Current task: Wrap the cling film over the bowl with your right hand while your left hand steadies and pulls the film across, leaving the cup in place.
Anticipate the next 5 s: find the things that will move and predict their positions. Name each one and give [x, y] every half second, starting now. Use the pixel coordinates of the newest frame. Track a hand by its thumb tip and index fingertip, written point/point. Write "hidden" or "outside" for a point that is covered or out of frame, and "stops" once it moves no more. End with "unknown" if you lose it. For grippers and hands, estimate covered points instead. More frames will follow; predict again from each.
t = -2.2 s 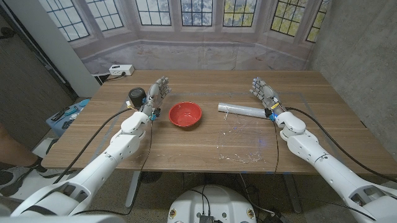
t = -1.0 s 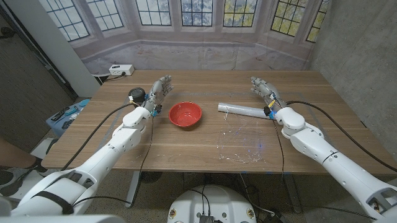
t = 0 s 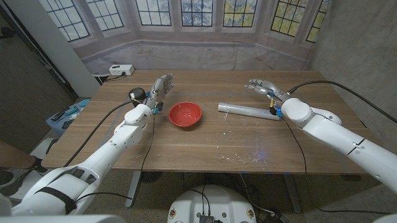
left robot hand: [166, 81]/[171, 74] [167, 81]/[172, 74] [167, 82]/[174, 75] [169, 82]/[175, 76] [170, 82]/[177, 76] [172, 83]/[179, 77] [174, 83]/[181, 78] [175, 84]/[183, 79] [177, 85]/[184, 80] stops
right robot hand: [244, 86]/[249, 81] [246, 93]/[251, 84] [248, 99]/[252, 87] [250, 105]/[253, 90] [253, 111]/[256, 94] [255, 114]/[256, 95] [255, 116]/[257, 97] [256, 117]/[258, 100] [258, 118]/[259, 103] stops

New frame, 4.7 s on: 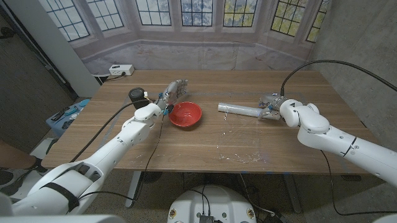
roll of cling film: [249, 111] [249, 111] [249, 111] [249, 111] [248, 111] [249, 111] [249, 110] [249, 110] [248, 107] [244, 102] [239, 99]
right robot hand: [258, 118]/[259, 103] [257, 118]/[258, 104] [255, 118]/[256, 104] [255, 118]/[256, 105] [254, 118]/[255, 105] [255, 118]/[255, 105] [255, 118]/[256, 105] [255, 118]/[257, 105] [254, 115]/[256, 101] [250, 110]/[252, 97] [247, 107]/[248, 93]

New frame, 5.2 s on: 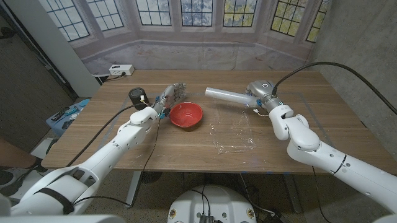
roll of cling film: [237, 98] [231, 95] [226, 92] [222, 90] [215, 91] [206, 91] [196, 91] [189, 91] [184, 91] [187, 84] [189, 80]
left robot hand: [174, 87]/[185, 84] [170, 88]/[181, 84] [166, 88]/[178, 84] [167, 88]/[178, 83] [164, 88]/[175, 83] [156, 88]/[168, 83] [150, 89]/[162, 82] [145, 90]/[157, 84] [144, 93]/[155, 87] [146, 95]/[158, 90] [147, 96]/[159, 91]
right robot hand: [245, 107]/[247, 92] [240, 103]/[242, 90] [235, 101]/[237, 86] [234, 100]/[235, 85] [229, 100]/[230, 85] [221, 100]/[222, 85] [213, 101]/[213, 85] [207, 101]/[206, 85] [202, 100]/[202, 85] [205, 94]/[205, 79] [206, 91]/[207, 76]

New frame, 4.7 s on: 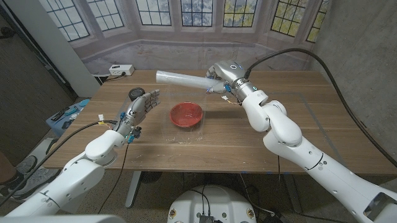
roll of cling film: [189, 81] [189, 80] [189, 75] [188, 70] [187, 68] [185, 66] [184, 67] [184, 69] stops
left robot hand: [147, 95]/[159, 90] [148, 96]/[159, 92] [148, 102]/[159, 97] [149, 107]/[158, 101] [150, 111]/[159, 105] [153, 113]/[160, 108] [155, 114]/[159, 110] [154, 112]/[158, 109] stops
right robot hand: [207, 92]/[207, 77] [206, 91]/[207, 76] [205, 86]/[207, 72] [204, 83]/[207, 68] [203, 81]/[206, 67] [202, 80]/[204, 66] [201, 80]/[203, 66] [200, 83]/[202, 68] [200, 84]/[202, 70] stops

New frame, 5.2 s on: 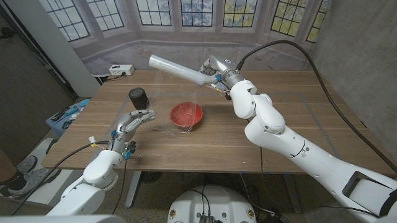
roll of cling film: [182, 72] [182, 75] [182, 78] [182, 82] [182, 88] [184, 92] [185, 94] [187, 95] [189, 95] [191, 94] [194, 94]
right robot hand: [197, 85]/[200, 71] [197, 88]/[200, 74] [196, 90]/[199, 77] [195, 93]/[198, 80] [194, 98]/[196, 86] [192, 102]/[197, 90] [193, 104]/[198, 92] [194, 105]/[199, 92] [196, 104]/[201, 92] [197, 104]/[201, 92] [199, 104]/[204, 91]

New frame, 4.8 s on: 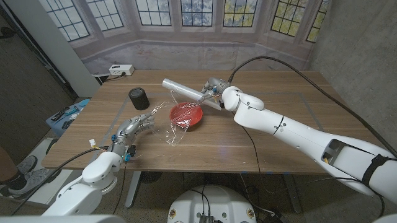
roll of cling film: [192, 94] [195, 95] [198, 96] [202, 97] [203, 99] [205, 100] [205, 100] [205, 100] [205, 99] stops
left robot hand: [151, 118]/[151, 114] [151, 119]/[153, 114] [153, 119]/[154, 115] [154, 120]/[156, 115] [154, 120]/[157, 116] [154, 123]/[158, 119] [154, 124]/[158, 121] stops
right robot hand: [198, 103]/[203, 91] [200, 104]/[206, 91] [202, 105]/[208, 92] [204, 107]/[211, 94] [207, 107]/[212, 95] [208, 108]/[213, 95] [209, 107]/[214, 95] [210, 107]/[214, 95] [209, 106]/[214, 95] stops

